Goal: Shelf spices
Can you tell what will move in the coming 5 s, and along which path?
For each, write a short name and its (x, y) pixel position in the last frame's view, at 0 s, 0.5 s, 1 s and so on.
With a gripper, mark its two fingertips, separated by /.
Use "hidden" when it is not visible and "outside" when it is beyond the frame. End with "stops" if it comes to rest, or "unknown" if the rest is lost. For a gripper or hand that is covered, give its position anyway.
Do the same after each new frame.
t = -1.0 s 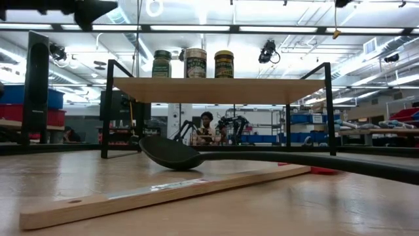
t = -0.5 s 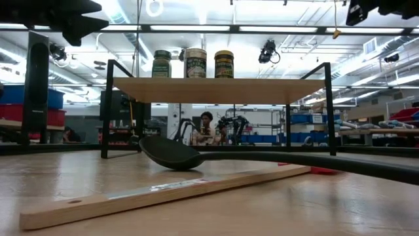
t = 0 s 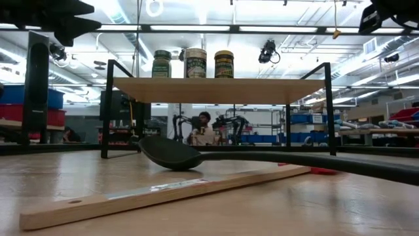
robot's left gripper: (101, 24)/(94, 10) (108, 39)/(102, 26) (111, 56)/(104, 44) (114, 66)/(106, 55) (116, 70)/(108, 59) (117, 74)/(109, 65) (118, 70)/(111, 60) stops
robot's right gripper: outside (351, 13)/(351, 13) (347, 35)/(347, 35) (345, 40)/(345, 40) (339, 50)/(339, 50) (340, 56)/(339, 57) (342, 67)/(340, 68) stops

